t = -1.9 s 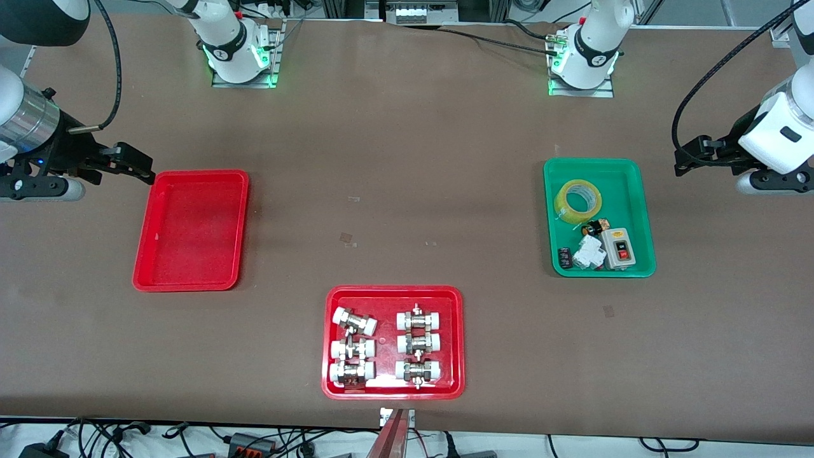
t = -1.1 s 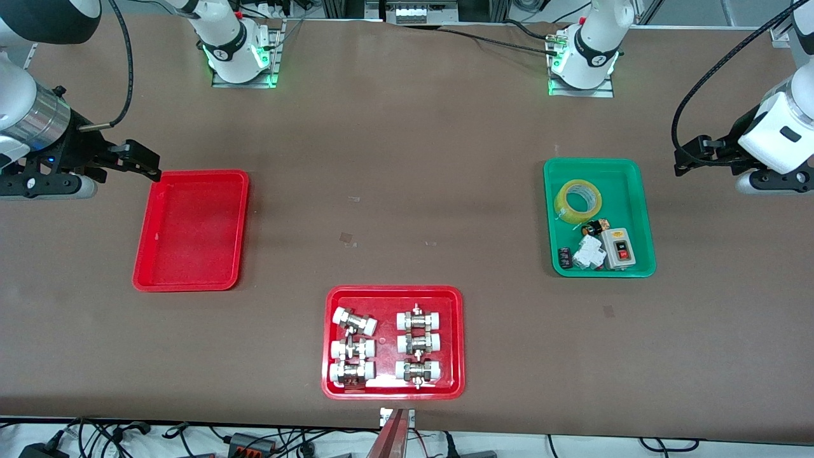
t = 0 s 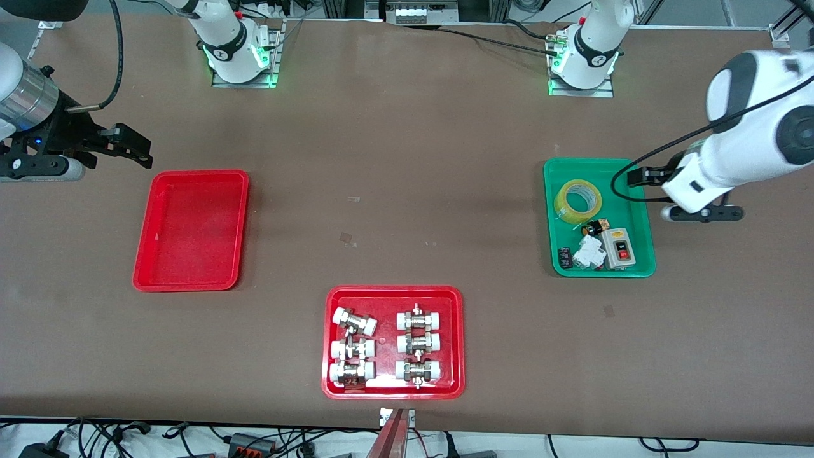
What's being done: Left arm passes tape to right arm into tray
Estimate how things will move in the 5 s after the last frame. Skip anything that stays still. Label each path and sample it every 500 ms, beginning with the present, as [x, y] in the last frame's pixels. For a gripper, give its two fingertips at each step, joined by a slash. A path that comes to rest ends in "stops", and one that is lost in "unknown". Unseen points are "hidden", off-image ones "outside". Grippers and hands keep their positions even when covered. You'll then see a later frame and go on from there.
yellow tape roll: [577, 201] [577, 201] [577, 201] [577, 201] [577, 201] [578, 200] [579, 197] [585, 192] [578, 184] [524, 172] [462, 177]
robot's left gripper: [631, 183]/[673, 183] [604, 183]/[640, 183] [589, 190]/[622, 191] [585, 194]/[616, 195] [585, 195]/[610, 195] [586, 195]/[607, 195] [592, 195]/[599, 195] [599, 192]/[606, 192] [598, 181]/[606, 182] [543, 173]/[551, 175] [480, 178]/[488, 180]
robot's right gripper: [97, 164]/[148, 164] [97, 157]/[148, 158] [98, 150]/[149, 150] [97, 150]/[148, 151] [98, 151]/[148, 152] [99, 151]/[149, 151] [99, 151]/[149, 151] [99, 151]/[149, 152] [102, 153]/[152, 153] [121, 166]/[168, 166] [149, 173]/[192, 171]

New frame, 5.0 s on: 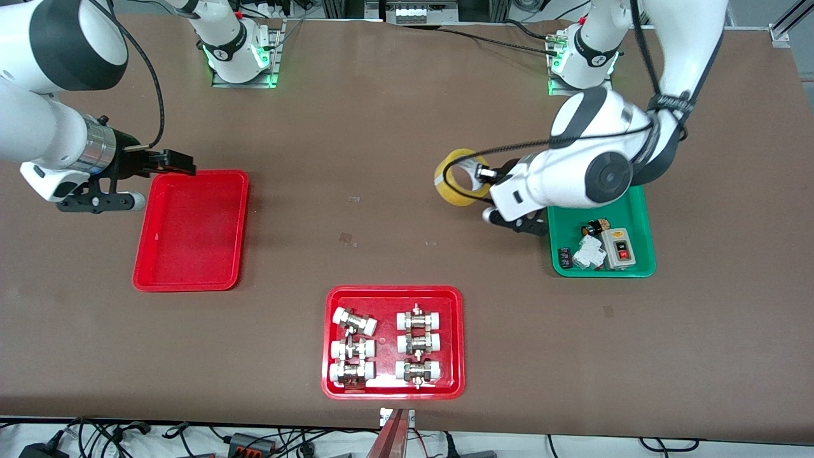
yellow tape roll: [462, 177] [410, 190] [375, 202] [358, 208] [355, 211] [355, 211] [356, 211] [324, 212] [269, 213] [218, 214] [207, 212]
robot's left gripper: [480, 178]/[488, 180] [426, 190]/[433, 192] [393, 200]/[400, 200] [370, 204]/[377, 203] [370, 204]/[377, 203] [369, 203]/[376, 202] [370, 205]/[377, 203] [377, 217]/[401, 215] [450, 227]/[488, 224] [548, 213]/[589, 216] [608, 197]/[654, 203]
robot's right gripper: [149, 173]/[192, 171] [215, 172]/[244, 168] [256, 192]/[277, 186] [303, 212]/[325, 204] [317, 221]/[340, 210] [333, 221]/[353, 211] [336, 221]/[351, 213] [336, 222]/[350, 215] [265, 222]/[275, 215] [199, 214]/[206, 206] [191, 213]/[197, 204]

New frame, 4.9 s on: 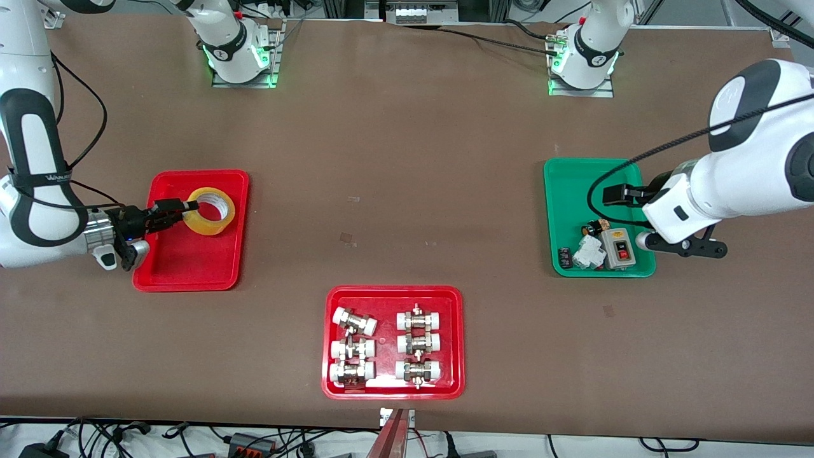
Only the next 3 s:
robot's left gripper: [606, 201]/[651, 207] [614, 181]/[663, 187] [608, 180]/[654, 184] [664, 181]/[713, 176] [689, 182]/[739, 175] [698, 186]/[749, 178] [687, 176]/[737, 170]
robot's right gripper: [192, 212]/[197, 204] [181, 223]/[191, 208] [168, 242]/[186, 217] [139, 230]/[172, 210] [112, 178]/[157, 171] [101, 137]/[149, 135] [89, 134]/[138, 133]

